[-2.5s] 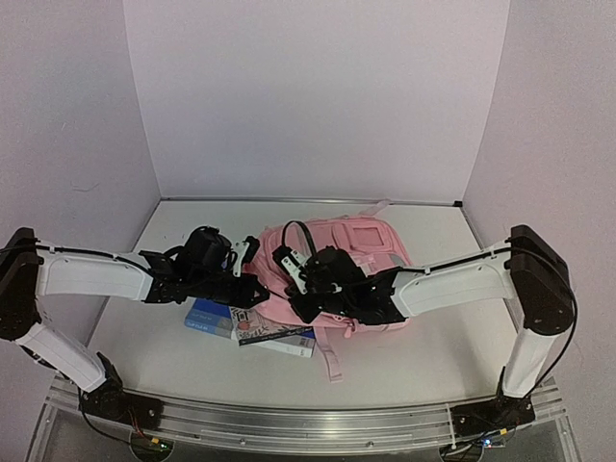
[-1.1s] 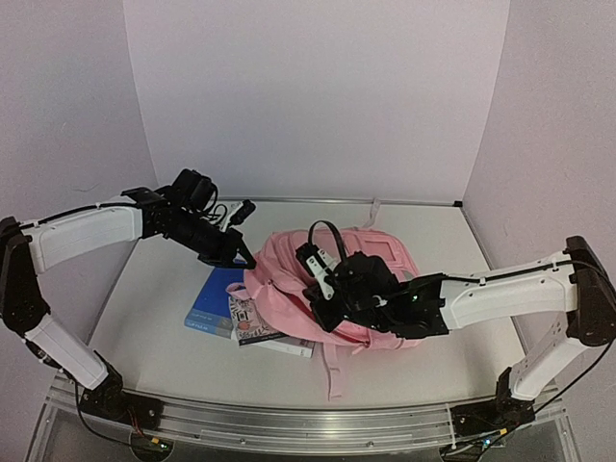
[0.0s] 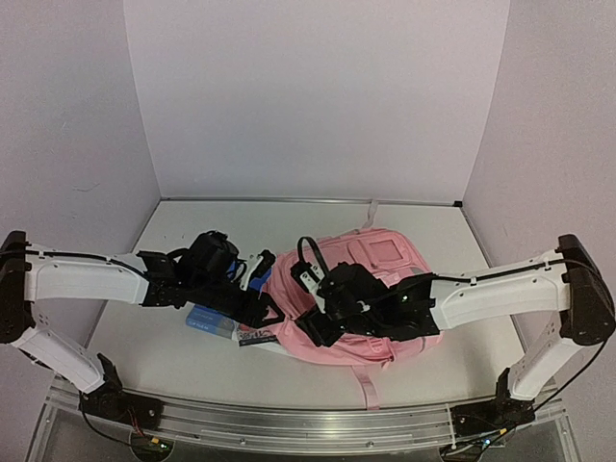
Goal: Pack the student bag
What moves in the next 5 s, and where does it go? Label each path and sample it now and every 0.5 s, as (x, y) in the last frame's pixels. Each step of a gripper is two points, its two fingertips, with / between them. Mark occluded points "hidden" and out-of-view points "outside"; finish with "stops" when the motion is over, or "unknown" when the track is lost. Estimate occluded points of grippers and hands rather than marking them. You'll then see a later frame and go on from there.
robot's left gripper: (267, 312)/(283, 317) (281, 330)/(293, 333) (292, 335)/(299, 336) (290, 332)/(299, 334) (293, 333)/(295, 333) (292, 328)/(293, 328) (280, 317)/(281, 317) (259, 295)/(261, 295) (253, 283)/(254, 283) stops
robot's right gripper: (297, 322)/(320, 303) (302, 328)/(318, 314) (309, 321)/(316, 316) (305, 324)/(316, 316) (305, 331)/(317, 323) (309, 336)/(323, 327) (312, 323)/(313, 322) (315, 320)/(315, 320) (309, 325)/(315, 322) (266, 304)/(290, 294) (276, 309)/(293, 302)

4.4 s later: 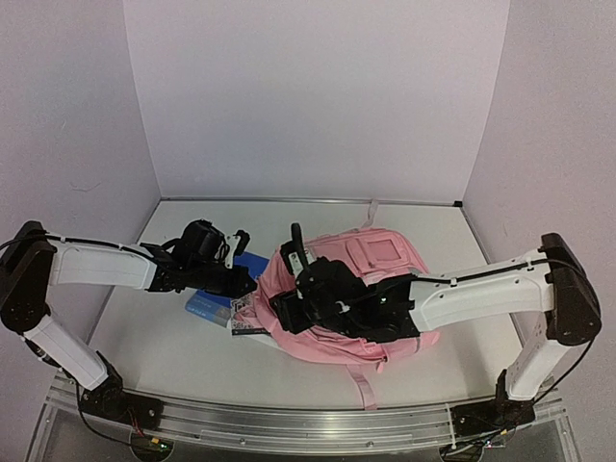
pink backpack: (347, 297) (347, 297) (347, 297) (347, 297) (347, 297) (347, 297) (347, 299) (350, 298) (366, 295) (378, 295) (389, 295)
robot's left gripper: (254, 287)/(255, 287) (254, 287)/(255, 287) (253, 287)/(253, 288) (252, 286)/(253, 286) (250, 284)/(251, 284) (262, 261)/(263, 261) (282, 252)/(283, 252) (292, 251)/(293, 251) (244, 233)/(261, 230) (227, 320)/(244, 307) (226, 324)/(241, 307)
robot's right gripper: (272, 302)/(297, 292) (275, 310)/(291, 303) (283, 311)/(296, 306) (288, 312)/(298, 308) (294, 307)/(295, 307) (309, 293)/(310, 293) (319, 283)/(319, 282) (322, 280)/(322, 279) (356, 260)/(357, 259) (365, 260)/(366, 260) (364, 261)/(364, 261)

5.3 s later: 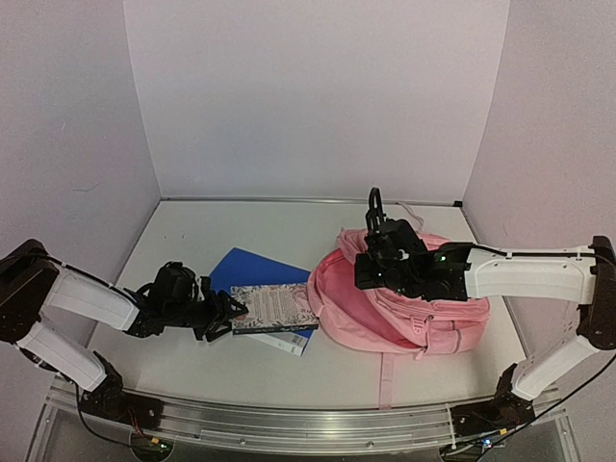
pink backpack: (397, 295) (397, 294) (396, 294) (395, 294) (395, 293) (390, 293) (382, 292) (373, 292) (379, 295) (390, 299) (401, 303)
black-and-white patterned book: (274, 308) (276, 305) (275, 291) (275, 276) (273, 260) (290, 246) (328, 256) (369, 271) hidden hidden hidden
robot's left gripper: (233, 325)/(246, 309) (239, 327)/(249, 313) (246, 315)/(250, 307) (240, 282)/(242, 279) (234, 265)/(237, 261) (243, 246)/(246, 242) (287, 266)/(289, 262) (326, 275)/(329, 271) (356, 285)/(361, 282) (294, 255)/(315, 248) (193, 274)/(215, 256)
robot's right gripper: (362, 262)/(363, 261) (362, 262)/(362, 261) (361, 262)/(361, 262) (356, 256)/(357, 256) (357, 254)/(357, 254) (360, 247)/(361, 247) (354, 236)/(355, 236) (347, 230)/(348, 230) (351, 230)/(352, 230) (370, 237)/(371, 237) (363, 244)/(395, 249)

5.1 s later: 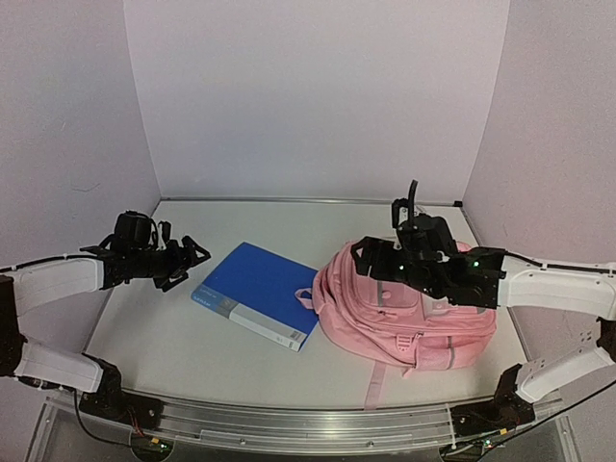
robot's left gripper: (187, 274)/(208, 255) (183, 279)/(204, 261) (187, 282)/(208, 264) (191, 284)/(212, 265) (195, 288)/(215, 269) (198, 290)/(217, 271) (194, 290)/(214, 273) (190, 288)/(212, 273) (199, 289)/(211, 280) (196, 284)/(204, 277) (187, 292)/(205, 273)
robot's right gripper: (353, 250)/(386, 256) (320, 321)/(333, 335) (300, 334)/(307, 343) (297, 334)/(304, 343) (301, 337)/(308, 347) (299, 326)/(304, 332) (307, 328)/(315, 338) (304, 332)/(313, 342) (301, 330)/(307, 338) (296, 329)/(299, 335) (298, 323)/(299, 323)

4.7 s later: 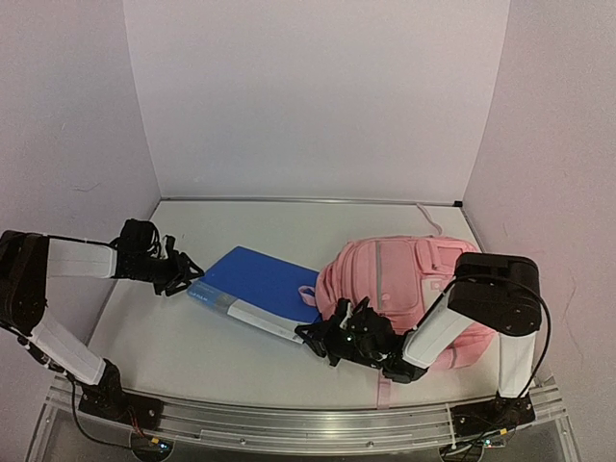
blue folder: (259, 294) (258, 296) (258, 297) (260, 297) (260, 297) (262, 291) (247, 275) (220, 256) (221, 250) (226, 248) (249, 256)
robot's left gripper: (192, 284)/(204, 273) (185, 295)/(204, 277) (178, 296)/(200, 275) (190, 305)/(209, 282) (202, 307)/(212, 287) (208, 287)/(209, 285) (180, 262)/(180, 261) (160, 240)/(160, 240) (158, 232)/(159, 232) (160, 231)/(160, 230) (190, 236)/(190, 235)
robot's right gripper: (297, 330)/(297, 331) (299, 324)/(299, 324) (301, 324)/(301, 325) (303, 325)/(303, 325) (303, 324)/(303, 325) (305, 320)/(307, 327) (302, 277)/(312, 296) (325, 255)/(365, 260) (355, 293)/(393, 281) (383, 276)/(385, 276) (384, 246)/(386, 246)

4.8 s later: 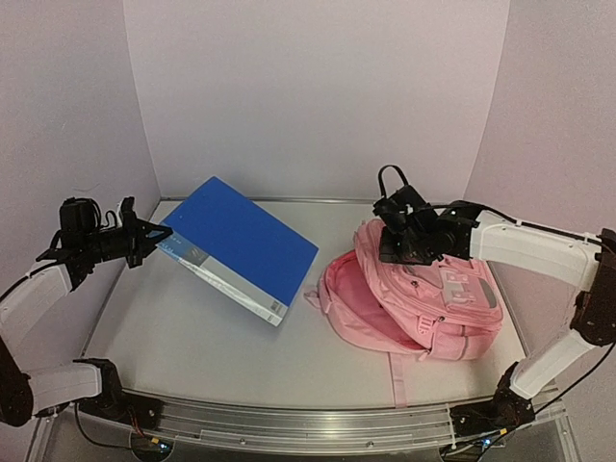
pink backpack: (411, 293) (401, 289) (399, 288) (397, 287) (396, 287) (395, 287) (390, 287) stops
blue folder: (240, 250) (265, 265) (267, 259) (269, 252) (269, 248) (269, 245) (285, 259) (312, 271) (344, 275) (343, 281) (341, 284)
robot's left gripper: (171, 231)/(171, 230) (198, 243)/(198, 243) (200, 238)/(200, 238) (201, 229)/(201, 228) (201, 222)/(201, 222) (200, 224)/(200, 223) (220, 238)/(220, 237) (259, 255)/(259, 255) (293, 258)/(293, 258) (286, 281)/(307, 273) (273, 286)/(296, 285)
robot's right gripper: (393, 248)/(395, 248) (376, 246)/(378, 246) (374, 246)/(376, 246) (373, 244)/(375, 245) (373, 244)/(374, 245) (373, 243)/(375, 244) (369, 242)/(370, 243) (367, 242)/(369, 243) (370, 241)/(372, 242) (374, 240)/(375, 241) (375, 240)/(377, 242)

